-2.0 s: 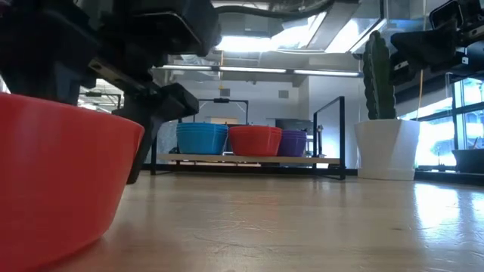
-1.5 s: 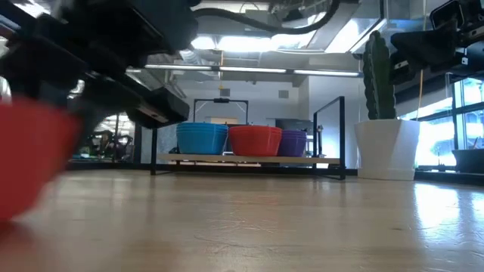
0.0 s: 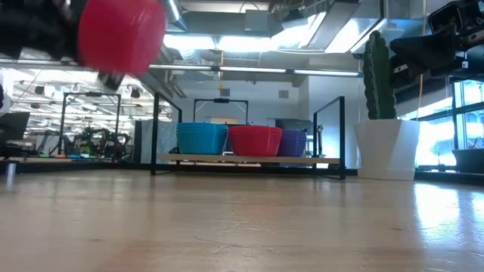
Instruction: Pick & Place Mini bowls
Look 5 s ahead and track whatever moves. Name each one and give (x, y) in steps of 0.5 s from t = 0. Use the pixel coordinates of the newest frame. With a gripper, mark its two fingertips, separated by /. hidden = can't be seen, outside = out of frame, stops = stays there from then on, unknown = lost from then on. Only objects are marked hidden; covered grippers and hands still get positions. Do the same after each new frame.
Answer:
red mini bowl: (122, 32) (231, 29) (261, 104) (260, 116) (254, 127) (256, 136) stops
robot's left gripper: (140, 61)/(140, 61) (217, 34)/(217, 34) (249, 100)/(249, 100) (247, 112)/(247, 112) (245, 120)/(245, 120) (248, 116)/(251, 115) (235, 43)/(235, 41) (157, 8)/(157, 8) (122, 23)/(122, 23) (107, 33)/(107, 33) (109, 40)/(108, 40)
robot's right gripper: (385, 37)/(385, 37) (385, 37)/(385, 37) (385, 38)/(385, 39) (385, 39)/(385, 39) (385, 39)/(385, 39) (385, 39)/(385, 39) (383, 38)/(383, 38) (375, 38)/(375, 38) stops

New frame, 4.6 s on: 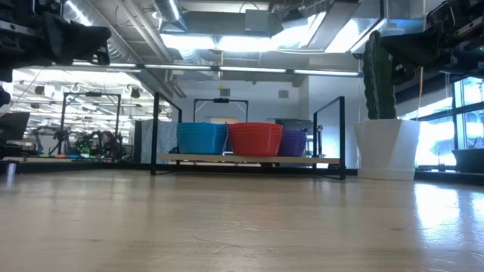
robot's left gripper: (107, 32)/(107, 32) (110, 48)/(109, 48) stops
robot's right gripper: (375, 35)/(375, 35) (375, 37)/(374, 37) (374, 63)/(374, 63) (375, 75)/(375, 75) stops

